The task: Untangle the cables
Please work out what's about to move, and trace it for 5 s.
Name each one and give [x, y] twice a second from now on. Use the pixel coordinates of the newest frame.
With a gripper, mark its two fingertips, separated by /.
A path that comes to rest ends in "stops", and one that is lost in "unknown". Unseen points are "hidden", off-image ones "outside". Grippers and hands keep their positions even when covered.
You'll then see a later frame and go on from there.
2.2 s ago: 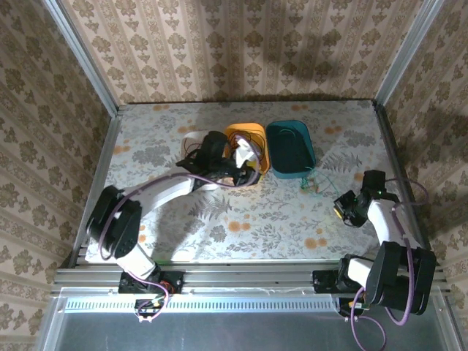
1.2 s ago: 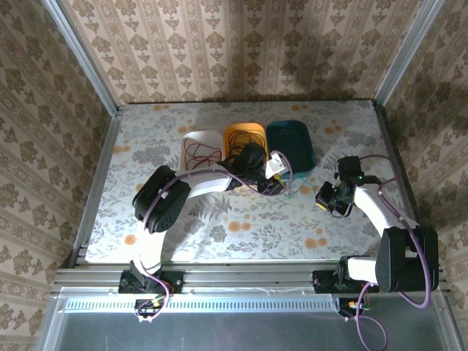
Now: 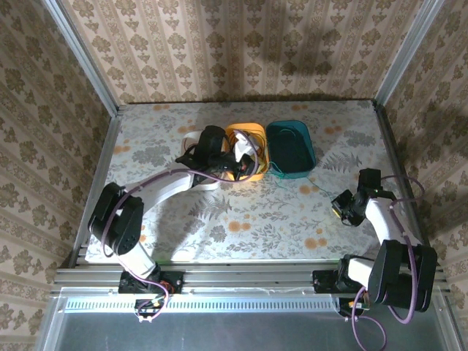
green cable: [290, 180] [288, 190] [261, 159] [261, 141] [281, 140] [291, 142] [284, 145] [283, 136] [279, 132] [273, 129] [268, 126]
robot's left gripper: [264, 165]/[264, 165] [246, 166]/[246, 166] [210, 147]/[210, 148] [203, 131]/[203, 131] [235, 142]/[235, 142] [249, 141]/[249, 141] [263, 146]/[263, 146] [270, 138]/[270, 138] [266, 126]/[266, 126] [237, 128]/[237, 129] [227, 120]/[227, 120]
robot's right gripper: [336, 210]/[336, 211] [346, 218]/[346, 218] [348, 218]/[349, 218] [350, 207]/[350, 207] [368, 148]/[368, 149] [336, 150]/[336, 150] [313, 149]/[313, 149] [296, 142]/[296, 142] [297, 142]/[297, 142] [322, 136]/[322, 136] [331, 139]/[332, 140]

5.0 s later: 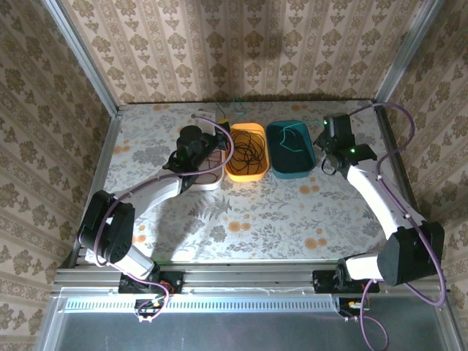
green cable: [268, 126] [263, 126] [260, 127] [262, 130] [265, 129] [275, 132] [288, 138] [293, 141] stops
robot's left gripper: [227, 120]/[227, 120] [226, 122]/[227, 122] [227, 124]/[227, 124] [228, 126]/[228, 126] [232, 127]/[233, 127] [245, 128]/[246, 128] [274, 132]/[275, 132] [264, 135]/[282, 141] [225, 134]/[248, 138] [199, 146]/[223, 144] [199, 146]/[223, 143]
robot's right gripper: [331, 139]/[332, 140] [327, 145]/[328, 145] [318, 152]/[318, 152] [308, 157]/[308, 157] [295, 153]/[305, 156] [297, 141]/[310, 146] [321, 151]/[333, 158] [315, 154]/[327, 161] [305, 138]/[315, 144] [302, 133]/[310, 136] [304, 134]/[309, 135]

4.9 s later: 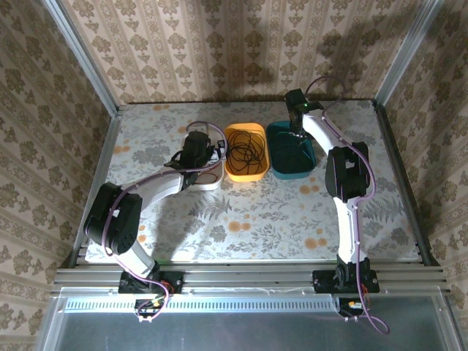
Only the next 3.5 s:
robot's left gripper: [199, 146]/[223, 143] [200, 147]/[224, 143] [204, 147]/[228, 144] [205, 144]/[229, 141] [196, 140]/[222, 139] [146, 142]/[174, 136] [124, 170]/[149, 166] [132, 173]/[157, 170]
robot's right gripper: [303, 132]/[310, 134] [307, 137]/[307, 137] [297, 138]/[297, 138] [287, 151]/[288, 151] [284, 146]/[295, 146] [307, 140]/[323, 144] [323, 165]/[347, 168] [318, 165]/[344, 167]

